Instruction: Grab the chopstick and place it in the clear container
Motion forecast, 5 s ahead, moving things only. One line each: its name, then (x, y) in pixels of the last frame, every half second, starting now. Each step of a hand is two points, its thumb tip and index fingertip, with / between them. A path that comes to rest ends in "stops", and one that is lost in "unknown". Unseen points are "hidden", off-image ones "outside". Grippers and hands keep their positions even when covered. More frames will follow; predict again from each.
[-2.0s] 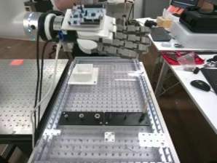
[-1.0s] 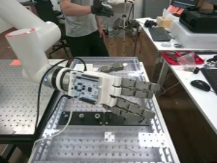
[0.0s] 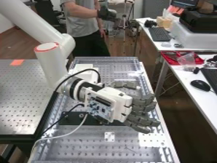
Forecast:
wooden chopstick: (146, 103) (146, 103) (146, 103) (146, 103) (146, 103) (146, 104) (148, 101) (149, 99) (151, 96) (152, 91) (154, 81)
five-fingered robot hand: (139, 87)/(154, 95) (142, 89)/(157, 96) (144, 90)/(156, 96) (147, 90)/(154, 94) (147, 92)/(155, 96) (147, 93)/(153, 96) (149, 91)/(154, 93) (150, 88)/(155, 90) (152, 86)/(157, 87) (154, 81)/(160, 82) (153, 66)/(161, 66)
human hand, in black glove on the left: (115, 13)/(118, 19) (116, 14)/(119, 19) (117, 14)/(120, 19) (119, 15)/(121, 19) (119, 15)/(121, 19) (119, 16)/(121, 19) (120, 14)/(122, 18) (120, 12)/(122, 15) (121, 9)/(123, 13) (121, 6)/(123, 10) (121, 1)/(123, 4)

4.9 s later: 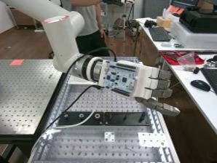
wooden chopstick: (154, 81) hidden hidden hidden hidden hidden hidden (121, 61) (121, 63) (122, 66) (123, 69)
five-fingered robot hand: (156, 72)/(164, 73) (142, 41)/(148, 41) (126, 32)/(130, 31) (115, 34)/(119, 33) (115, 36)/(119, 35) (118, 40)/(122, 40) (123, 46)/(127, 45) (126, 52)/(131, 51) (127, 55)/(131, 54) (128, 59)/(133, 58) (129, 62)/(133, 60)
human hand, in black glove on the left: (121, 1)/(123, 4) outside outside outside outside outside outside (111, 1)/(113, 3) (112, 1)/(113, 4) (112, 3)/(114, 6) (113, 3)/(114, 7)

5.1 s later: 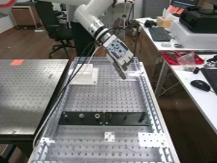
wooden chopstick: (123, 69) (124, 72) (125, 76) stops
five-fingered robot hand: (129, 62)/(134, 61) (129, 62)/(135, 61) (128, 58)/(137, 57) (125, 49)/(135, 49) (119, 40)/(129, 42) (114, 36)/(124, 40) (117, 39)/(142, 47) (117, 39)/(144, 44) (120, 30)/(148, 32) (123, 22)/(152, 20) (125, 19)/(154, 16)
human hand, in black glove on the left: (113, 3)/(114, 7) (114, 3)/(115, 7) (112, 2)/(114, 5) (109, 0)/(111, 2) outside outside outside outside outside outside outside
human hand, bare on the right: outside outside outside outside outside (126, 30)/(131, 34) (147, 32)/(153, 32) (152, 35)/(159, 35) stops

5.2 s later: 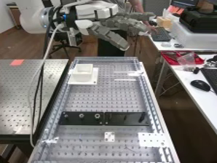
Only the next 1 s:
five-fingered robot hand: (125, 19)/(155, 16) (122, 18)/(150, 17) (117, 15)/(143, 19)
human hand, bare on the right: (151, 33)/(158, 33) (135, 39)/(139, 41) (128, 40)/(133, 42)

